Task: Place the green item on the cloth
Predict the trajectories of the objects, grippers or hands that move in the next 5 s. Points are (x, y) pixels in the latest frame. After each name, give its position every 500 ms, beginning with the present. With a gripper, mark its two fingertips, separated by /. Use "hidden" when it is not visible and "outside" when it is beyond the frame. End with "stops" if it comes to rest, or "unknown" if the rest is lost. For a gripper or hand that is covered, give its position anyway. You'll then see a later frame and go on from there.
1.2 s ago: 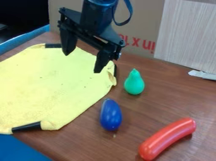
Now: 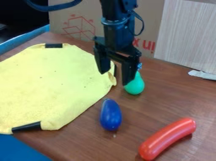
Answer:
green toy pear: (134, 83) (134, 83) (134, 83) (134, 83) (135, 83) (126, 78) (101, 66) (62, 58) (31, 58) (16, 62) (5, 64)
black robot gripper: (103, 73)/(125, 85) (109, 75)/(131, 86) (115, 76)/(137, 87) (121, 77)/(144, 88) (125, 79)/(141, 86) (116, 74)/(128, 79) (88, 61)/(100, 64) (50, 53)/(62, 55) (20, 53)/(32, 56) (6, 57)/(16, 61) (0, 59)/(6, 63)

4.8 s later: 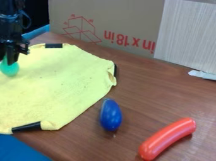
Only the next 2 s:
green toy pear: (9, 66) (2, 63) (1, 65) (1, 68) (1, 69)
black robot gripper: (0, 61)/(10, 65) (0, 57)/(1, 60) (0, 54)/(3, 59) (0, 51)/(5, 57) (0, 50)/(6, 55)

